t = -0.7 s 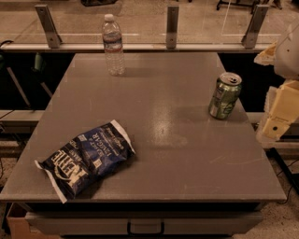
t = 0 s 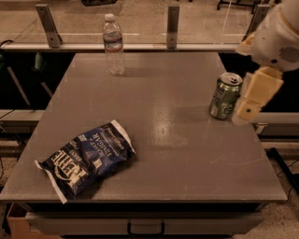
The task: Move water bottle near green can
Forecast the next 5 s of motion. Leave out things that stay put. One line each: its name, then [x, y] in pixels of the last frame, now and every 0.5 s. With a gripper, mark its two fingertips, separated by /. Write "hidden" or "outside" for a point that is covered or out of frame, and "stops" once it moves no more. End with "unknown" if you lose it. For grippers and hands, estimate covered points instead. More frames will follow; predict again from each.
clear plastic water bottle: [114, 47] [114, 47] [114, 47] [114, 47] [114, 47] [114, 47] [114, 47] [115, 46] [121, 44] [146, 42] [176, 47]
robot gripper: [240, 122]/[235, 113] [182, 93]/[180, 83] [159, 81]/[159, 69] [147, 73]/[148, 60] [124, 60]/[128, 48] [110, 54]/[117, 42] [101, 49]/[108, 38] [99, 44]/[105, 35] [107, 37]/[110, 32] [132, 35]/[135, 30] [161, 40]/[164, 34]

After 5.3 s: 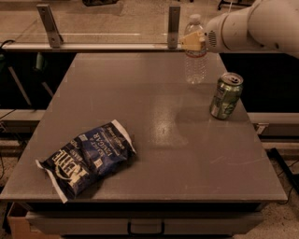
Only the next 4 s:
clear plastic water bottle: [195, 51] [197, 56] [199, 61] [201, 64] [203, 65] [205, 66] stops
robot gripper: [180, 42]/[183, 36] [182, 48]/[185, 41] [185, 53]/[187, 46] [185, 59]/[188, 49] [181, 66]/[188, 50] [179, 70]/[190, 50] [183, 69]/[196, 49] [206, 54]/[212, 39] [236, 33]/[239, 25]

